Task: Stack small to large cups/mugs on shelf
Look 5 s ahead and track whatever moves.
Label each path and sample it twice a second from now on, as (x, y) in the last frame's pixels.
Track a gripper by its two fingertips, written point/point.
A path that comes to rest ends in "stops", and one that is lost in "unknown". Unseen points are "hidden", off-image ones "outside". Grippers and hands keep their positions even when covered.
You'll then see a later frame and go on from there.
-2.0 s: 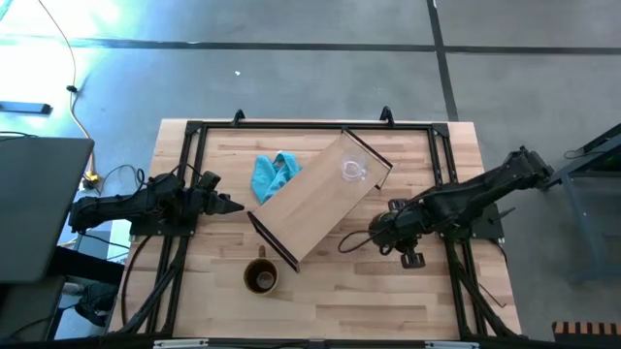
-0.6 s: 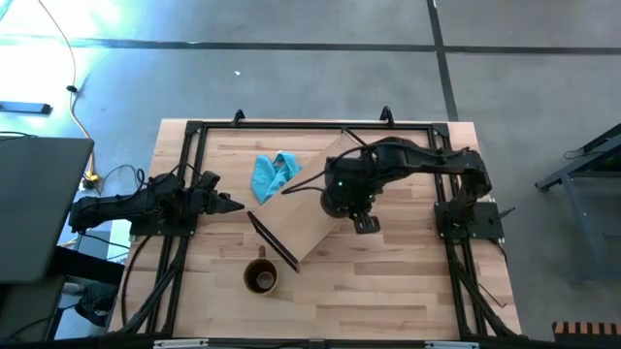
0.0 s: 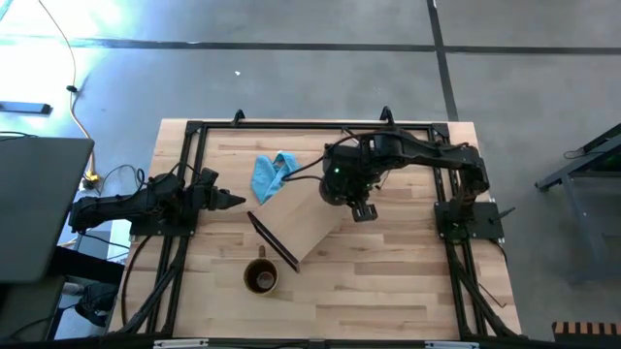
dark mug with green interior: (335, 190) (332, 187) (328, 185) (324, 184) (324, 186) (325, 189) (324, 193) (319, 196) (318, 197) (317, 200) (316, 203)
robot's right gripper: (344, 200)/(344, 200) (341, 199)/(341, 199) (334, 196)/(334, 196) (332, 195)/(332, 195) (331, 197)/(331, 197) (331, 200)/(331, 200) (331, 203)/(331, 203) (327, 205)/(327, 205) (326, 208)/(326, 208) stops

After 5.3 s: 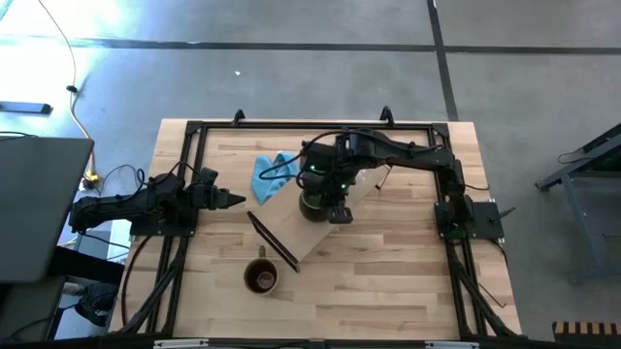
dark mug with green interior: (315, 205) (315, 205) (317, 202) (319, 199) (320, 199) (321, 198) (322, 197) (322, 197) (323, 194) (323, 191) (323, 188)
robot's right gripper: (322, 211)/(321, 207) (322, 212)/(321, 209) (321, 209)/(321, 209) (323, 208)/(323, 208) (324, 208)/(324, 208) (326, 207)/(326, 207) (326, 207)/(326, 207) (326, 208)/(326, 208) (327, 206)/(327, 206) (326, 198)/(326, 198) (325, 198)/(325, 198)

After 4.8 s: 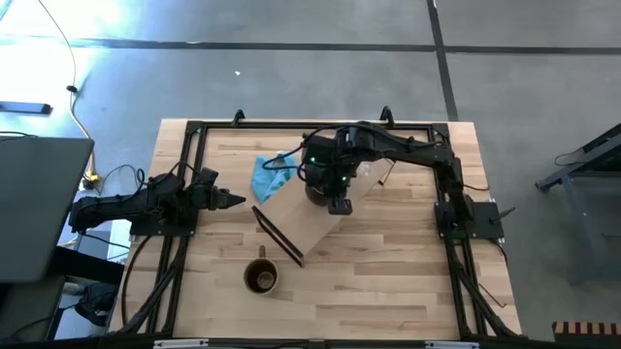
robot's left gripper: (245, 200)/(241, 199) (245, 200)/(241, 200) (245, 200)/(241, 200) (245, 201)/(240, 201) (245, 201)/(240, 201) (245, 201)/(240, 201) (245, 201)/(240, 201) (243, 207)/(238, 207) (231, 221)/(222, 219) (228, 239)/(223, 239) (233, 234)/(225, 238)
robot's right gripper: (325, 199)/(325, 199) (326, 199)/(326, 199) (327, 198)/(327, 198) (326, 199)/(326, 199) (326, 201)/(326, 196) (325, 200)/(325, 193) (332, 190)/(331, 182) (365, 160)/(365, 151) (409, 150)/(408, 139) (442, 137)/(442, 126) (456, 120)/(458, 109)

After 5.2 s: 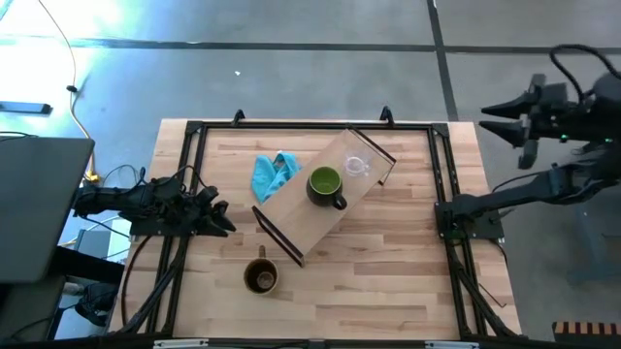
robot's left gripper: (235, 231)/(227, 236) (236, 229)/(230, 232) (239, 223)/(233, 226) (241, 217)/(236, 221) (237, 226)/(232, 229) (236, 229)/(230, 232) (236, 229)/(230, 231) (236, 229)/(230, 231) (235, 230)/(228, 231) (226, 214)/(216, 220) (229, 207)/(221, 218)
robot's right gripper: (472, 123)/(473, 112) (448, 145)/(448, 136) (440, 167)/(439, 157) (425, 181)/(424, 171) (415, 184)/(414, 175) (408, 192)/(406, 183) (404, 194)/(402, 186) (409, 208)/(405, 199) (405, 200)/(402, 191) stops

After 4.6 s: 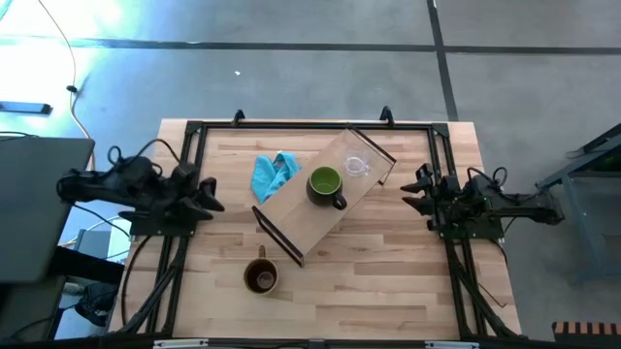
robot's left gripper: (224, 211)/(214, 218) (233, 210)/(225, 222) (244, 231)/(237, 243) (231, 226)/(229, 241) (231, 239)/(231, 254) (238, 259)/(236, 273) (242, 257)/(240, 272) (242, 249)/(241, 264) (253, 255)/(250, 269) (263, 251)/(258, 264) (264, 257)/(256, 269)

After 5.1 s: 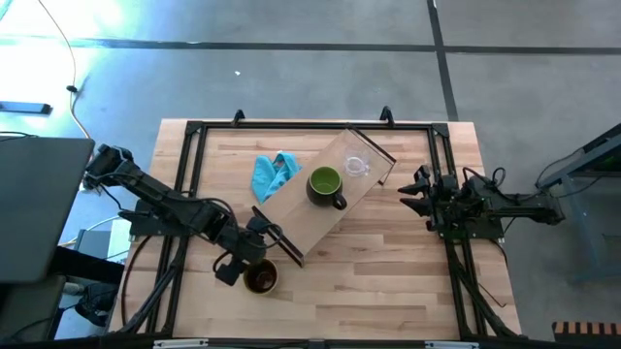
robot's left gripper: (264, 256)/(256, 269) (267, 255)/(258, 267) (271, 256)/(262, 268) (267, 258)/(260, 270) (261, 259)/(255, 272) (256, 266)/(251, 279) (252, 262)/(247, 275) (251, 252)/(244, 264) stops

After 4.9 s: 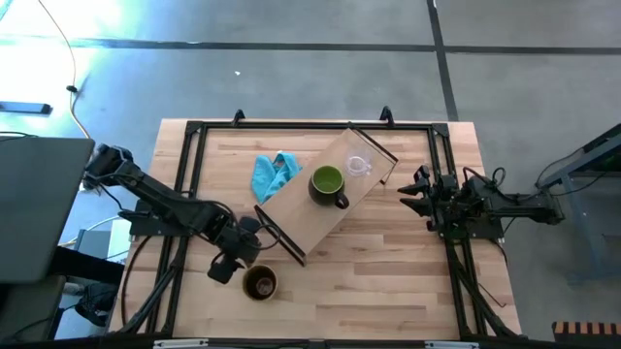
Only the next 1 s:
robot's left gripper: (252, 255)/(245, 268) (251, 261)/(244, 273) (239, 275)/(234, 283)

